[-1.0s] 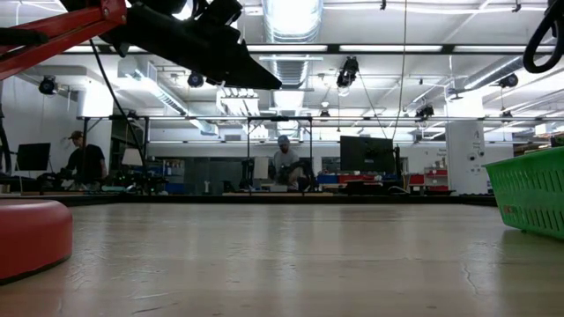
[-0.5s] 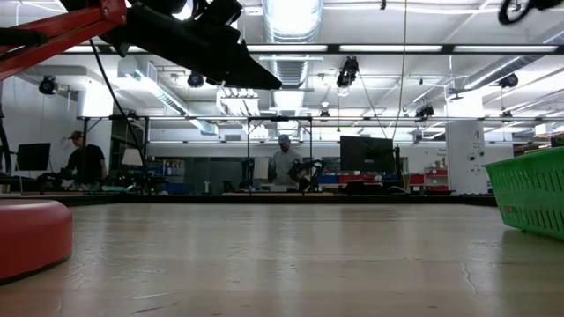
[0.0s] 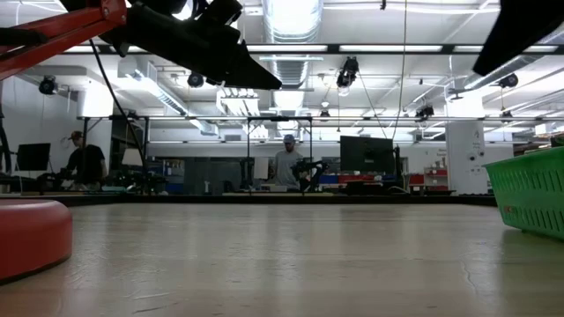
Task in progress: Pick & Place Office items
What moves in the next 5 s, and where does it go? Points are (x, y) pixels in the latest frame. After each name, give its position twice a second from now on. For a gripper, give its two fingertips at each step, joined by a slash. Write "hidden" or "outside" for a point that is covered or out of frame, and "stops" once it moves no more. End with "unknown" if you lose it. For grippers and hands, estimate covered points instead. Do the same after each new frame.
robot's left gripper: (272, 85)/(280, 86) (272, 86)/(280, 86) (272, 85)/(280, 86) (272, 85)/(280, 86) (272, 86)/(280, 86) (272, 85)/(280, 87) (223, 47)/(228, 38) (177, 82)/(175, 67) (165, 67)/(164, 54) (151, 77)/(148, 64) (152, 86)/(148, 72)
robot's right gripper: (480, 72)/(484, 73) (379, 96)/(384, 95) (315, 99)/(316, 104) (326, 113)/(329, 119) (393, 81)/(390, 92) (407, 66)/(403, 80) (425, 48)/(419, 64) (437, 50)/(429, 66) (436, 53)/(429, 69) (436, 55)/(429, 71) (433, 63)/(428, 78)

